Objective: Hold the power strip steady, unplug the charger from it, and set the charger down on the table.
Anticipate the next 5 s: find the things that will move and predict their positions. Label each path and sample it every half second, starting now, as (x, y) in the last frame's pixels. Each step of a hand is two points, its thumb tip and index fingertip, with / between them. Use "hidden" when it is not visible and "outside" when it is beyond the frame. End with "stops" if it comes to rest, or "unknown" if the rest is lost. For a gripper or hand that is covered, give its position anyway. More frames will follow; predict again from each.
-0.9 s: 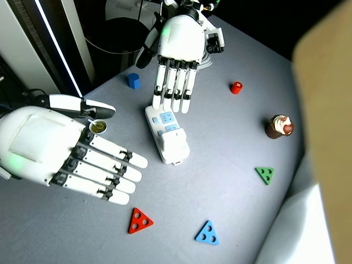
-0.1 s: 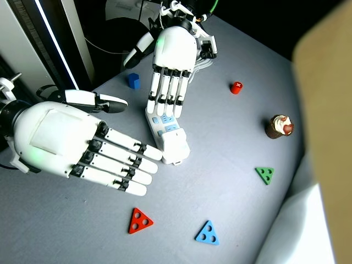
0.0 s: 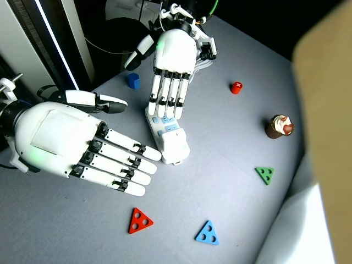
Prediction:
left robot hand: (127, 105)/(161, 157) (126, 113)/(161, 159) (128, 130)/(162, 172) (141, 128)/(170, 171) (154, 124)/(181, 165) (164, 124)/(193, 158) (169, 123)/(197, 155) (172, 128)/(200, 163) (172, 127)/(199, 160) (170, 131)/(192, 156) (168, 135)/(185, 154)
right robot hand: (127, 69)/(151, 114) (126, 75)/(148, 120) (128, 79)/(152, 122) (127, 81)/(151, 124) stops

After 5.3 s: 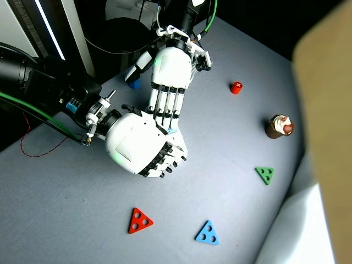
white charger: (173, 144) (179, 139) (180, 139) hidden hidden hidden (151, 157) hidden hidden hidden (151, 157)
left robot hand: (167, 136)/(182, 156) (173, 133)/(188, 150) (173, 133)/(191, 150) (155, 144)/(175, 161) (151, 147)/(170, 160) (148, 149)/(166, 158) (145, 151)/(160, 158) (139, 145)/(176, 153) (134, 135)/(186, 148) (113, 108)/(164, 134) (99, 87)/(147, 123)
right robot hand: (127, 82)/(150, 125) (128, 82)/(150, 125) (128, 82)/(150, 125) (128, 82)/(150, 125) (128, 82)/(150, 125) (128, 82)/(150, 125) (128, 82)/(150, 125) (128, 82)/(150, 125) (128, 81)/(150, 124) (131, 78)/(156, 122) (133, 74)/(162, 118)

